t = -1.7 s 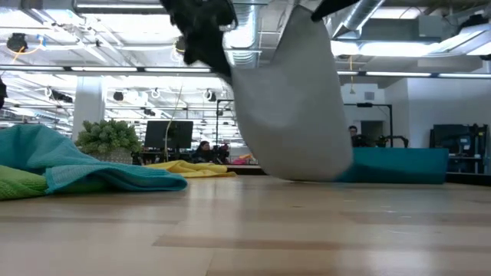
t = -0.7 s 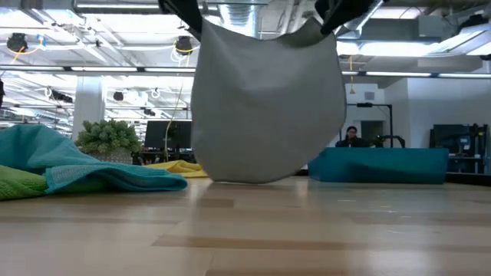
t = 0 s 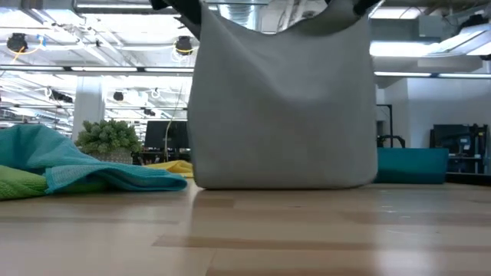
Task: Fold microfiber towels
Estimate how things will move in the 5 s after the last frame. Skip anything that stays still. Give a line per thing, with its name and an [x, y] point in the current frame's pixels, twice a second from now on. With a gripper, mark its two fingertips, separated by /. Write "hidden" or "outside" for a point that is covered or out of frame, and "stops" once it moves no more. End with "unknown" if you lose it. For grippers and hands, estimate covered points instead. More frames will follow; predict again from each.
gray microfiber towel: [282, 109] [298, 109] [330, 114] [331, 126] [322, 152] [326, 174] [334, 179] [338, 182] [338, 188] [339, 191] [341, 192]
robot's left gripper: [200, 24]/[200, 23] [165, 22]/[165, 22] outside [106, 14]/[106, 14] [101, 91]/[101, 91] [180, 142]/[180, 142] [193, 148]/[193, 148] [202, 152]/[202, 152] [184, 180]/[184, 180] [199, 179]/[199, 179] [212, 177]/[211, 178]
robot's right gripper: [359, 12]/[359, 12] [408, 10]/[408, 10] outside outside outside outside [458, 136]/[457, 136] [434, 157]/[434, 157] [417, 174]/[417, 174] [432, 184]/[429, 184] [448, 186]/[429, 184]

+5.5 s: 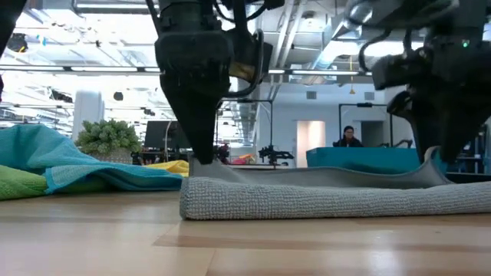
gray microfiber towel: [341, 193] [341, 193] [341, 193] [341, 193] [345, 193] [359, 194] [351, 193] [339, 190] [336, 188] [338, 183] [338, 171]
robot's left gripper: [204, 161]/[204, 161] [190, 115]/[192, 114] [172, 104]/[174, 100] [170, 103]/[171, 99] [170, 104]/[170, 99] [175, 103]/[177, 97] [172, 99]/[174, 92] [171, 96]/[173, 90] [184, 95]/[189, 87] [218, 92]/[228, 81] [220, 92]/[231, 80]
robot's right gripper: [446, 160]/[423, 161] outside/[489, 98] outside outside outside outside outside [444, 128]/[443, 128] [429, 119]/[428, 119] [423, 116]/[422, 116] [407, 99]/[406, 99]

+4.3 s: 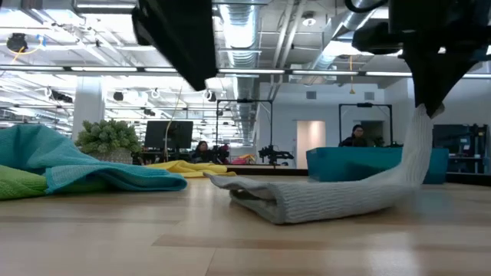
gray microfiber towel: [338, 188] [338, 176] [338, 164] [331, 155] [322, 153] [318, 162] [309, 172] [292, 175] [284, 191] [276, 208] [272, 213]
robot's left gripper: [210, 91]/[218, 80] [218, 92]/[228, 81] [223, 91]/[234, 81] [215, 86]/[226, 75] [202, 79]/[214, 64] [142, 78]/[149, 67] [128, 72]/[131, 59] [127, 72]/[130, 59] [121, 72]/[122, 58] [121, 72]/[122, 58] [112, 70]/[111, 55]
robot's right gripper: [424, 118]/[423, 118] [415, 110]/[414, 110] [388, 61]/[387, 61] [374, 25]/[373, 25] [356, 17]/[354, 17] [309, 57]/[307, 57] [293, 91]/[291, 91] [264, 120]/[260, 118] [261, 143]/[245, 133] [245, 132]/[205, 101] [278, 24]/[245, 26]

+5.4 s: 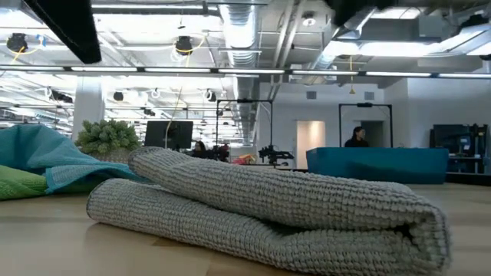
gray microfiber towel: [272, 213] [272, 213] [272, 213] [253, 213] [239, 212] [234, 203] [226, 183] [217, 170] stops
robot's left gripper: [90, 60]/[80, 43] [79, 58]/[58, 39] [71, 59]/[43, 39] [70, 59]/[42, 39] [69, 59]/[42, 39] [91, 54]/[69, 35] [145, 61]/[122, 54] [171, 129]/[152, 149] [192, 141]/[184, 166] [210, 161]/[205, 192] [223, 169]/[220, 198]
robot's right gripper: [388, 10]/[342, 27] [440, 117]/[365, 110] [454, 214]/[382, 184] [376, 226]/[331, 193] [364, 238]/[349, 226] [354, 215]/[352, 214] [315, 170]/[314, 170] [284, 142]/[283, 142] [277, 143]/[277, 143] stops

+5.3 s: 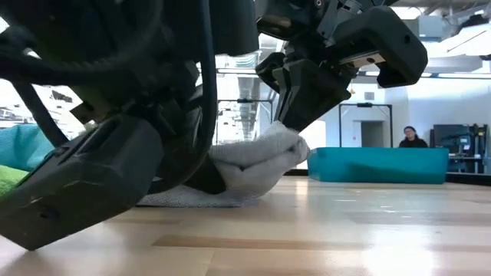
gray microfiber towel: [215, 170] [202, 142] [211, 84] [258, 56] [306, 61] [332, 81] [341, 109] [336, 124] [330, 138] [338, 140] [342, 143]
robot's left gripper: [209, 196]/[208, 198] [171, 140]/[171, 140] [184, 58]/[184, 58] [243, 47]/[243, 47] [290, 46]/[290, 46] [322, 71]/[322, 71] [324, 93]/[324, 93] [323, 109]/[323, 109] [316, 124]/[316, 124] [330, 133]/[330, 133] [335, 142]/[335, 142]
robot's right gripper: [275, 143]/[275, 143] [274, 120]/[274, 120] [275, 72]/[275, 72] [306, 41]/[306, 41] [344, 57]/[344, 57] [363, 68]/[363, 68] [367, 101]/[367, 100] [359, 113]/[359, 113] [354, 136]/[354, 136] [365, 136]/[365, 136] [369, 138]/[369, 136]

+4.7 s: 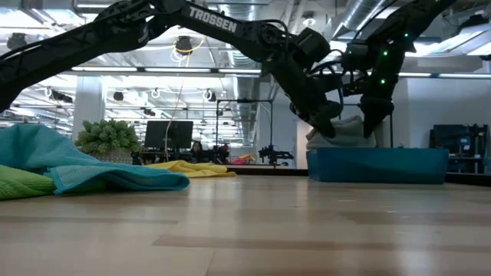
gray microfiber towel: [342, 141] [342, 145] [343, 143] [348, 138] [348, 139] [355, 141] [364, 144] [371, 146] stops
robot's left gripper: [333, 138]/[333, 138] [337, 141]/[337, 141] [340, 140]/[340, 140] [338, 131]/[338, 131] [340, 135]/[340, 135] [343, 135]/[350, 134] [347, 139]/[359, 135] [341, 114]/[352, 111] [310, 86]/[320, 83] [290, 76]/[300, 73] [259, 63]/[269, 62]
robot's right gripper: [367, 137]/[367, 136] [370, 138]/[371, 134] [372, 123]/[372, 121] [379, 119]/[375, 120] [382, 120]/[378, 120] [390, 121]/[386, 122] [391, 122]/[387, 122] [381, 120]/[377, 121] [361, 146]/[359, 146] [361, 171]/[360, 172] [350, 119]/[349, 119]

